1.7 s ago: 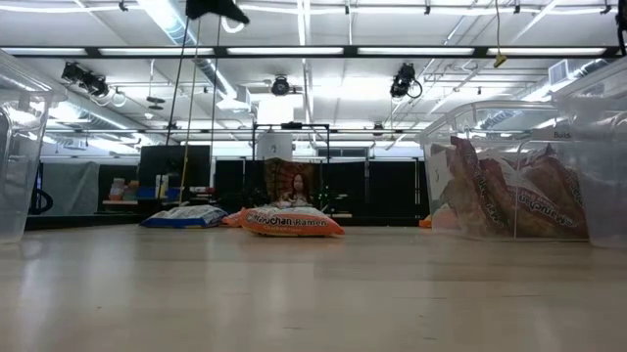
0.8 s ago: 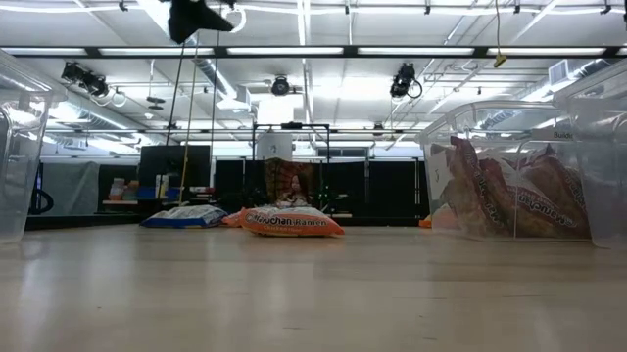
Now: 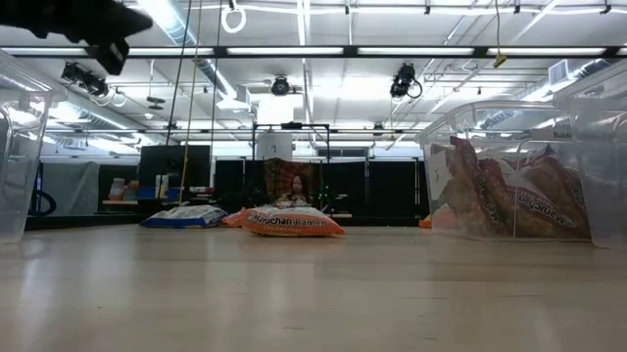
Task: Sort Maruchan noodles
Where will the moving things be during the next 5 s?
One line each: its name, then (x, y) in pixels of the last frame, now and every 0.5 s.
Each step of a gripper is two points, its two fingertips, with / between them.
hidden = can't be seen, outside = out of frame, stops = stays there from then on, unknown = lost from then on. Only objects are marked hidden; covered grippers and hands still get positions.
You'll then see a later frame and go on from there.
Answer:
robot's left gripper: (153, 24)/(152, 23) (160, 44)/(159, 43) (161, 58)/(160, 57) stops
robot's right gripper: outside outside outside outside outside outside outside outside outside outside (175, 72)/(195, 84)

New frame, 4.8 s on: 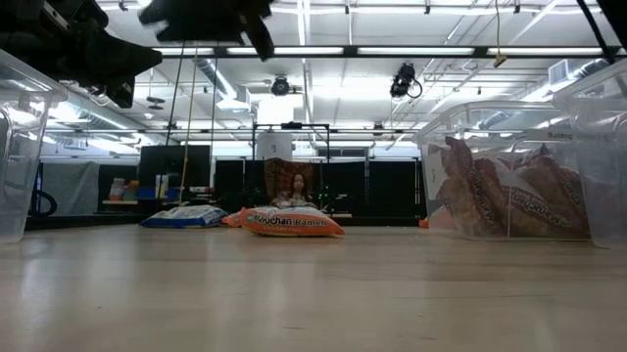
blue and yellow ramen packet: (184, 217) (184, 217) (184, 217) (184, 217) (184, 217) (186, 217) (188, 217) (184, 216) (200, 174) (222, 126) (258, 88)
clear bin of red ramen packets: (507, 171) (507, 171) (507, 171) (500, 172) (492, 172) stops
robot's right gripper: (147, 29)/(163, 44) (191, 83)/(211, 95) (215, 88)/(231, 98) (184, 160)/(200, 167) (166, 192)/(184, 196) (179, 210)/(198, 212) (199, 220)/(216, 218) (203, 219)/(205, 219) (214, 148)/(215, 148) (233, 81)/(233, 82) (264, 46)/(265, 46)

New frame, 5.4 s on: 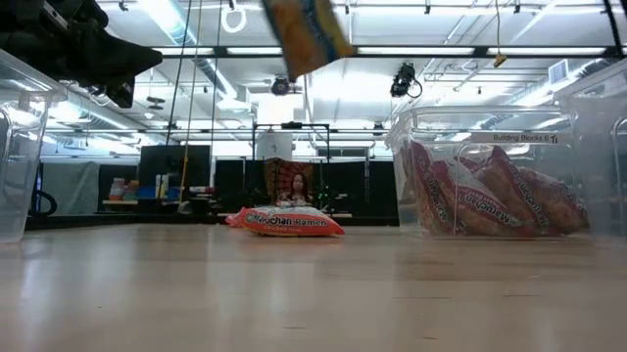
blue and yellow ramen packet: (307, 27) (459, 5) hidden hidden hidden hidden hidden hidden hidden hidden hidden

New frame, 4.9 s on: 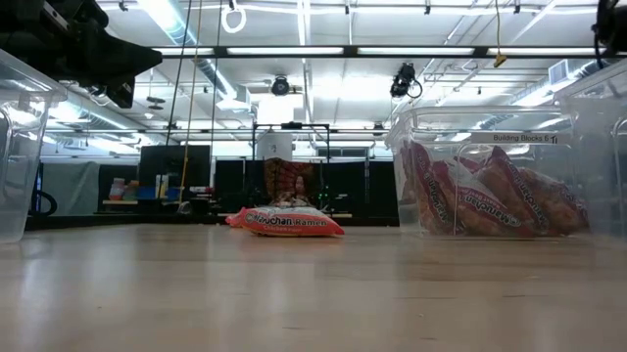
orange chicken ramen packet: (291, 222) (291, 222) (291, 222) (291, 222) (291, 222) (291, 222) (291, 222) (291, 222) (288, 221) (273, 219) (257, 216)
robot's right gripper: outside outside outside outside outside/(489, 12) (378, 40)/(375, 55) (286, 41)/(290, 53) (276, 95)/(284, 104) (235, 143)/(243, 147) (256, 216)/(261, 213) (250, 220)/(251, 220)

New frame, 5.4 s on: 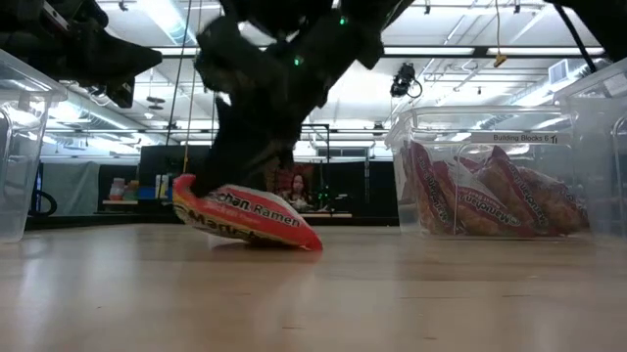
orange chicken ramen packet: (245, 214) (235, 223) (229, 228) stops
robot's right gripper: (198, 195)/(199, 195) (184, 185)/(189, 188) outside/(268, 13) outside outside/(472, 16) outside outside (479, 10)/(478, 12) (510, 22)/(509, 22) (519, 28)/(519, 29) (517, 32)/(514, 35)

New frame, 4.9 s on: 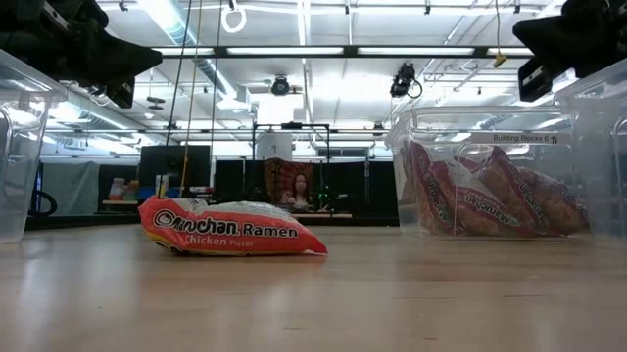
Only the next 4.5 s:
robot's left gripper: (161, 58)/(160, 57) (161, 58)/(160, 57) (161, 58)/(160, 57) (161, 57)/(160, 56) (180, 4)/(179, 2) (207, 45)/(207, 43) (182, 107)/(194, 95) (174, 153)/(199, 142) (165, 202)/(196, 191) (151, 213)/(187, 200)

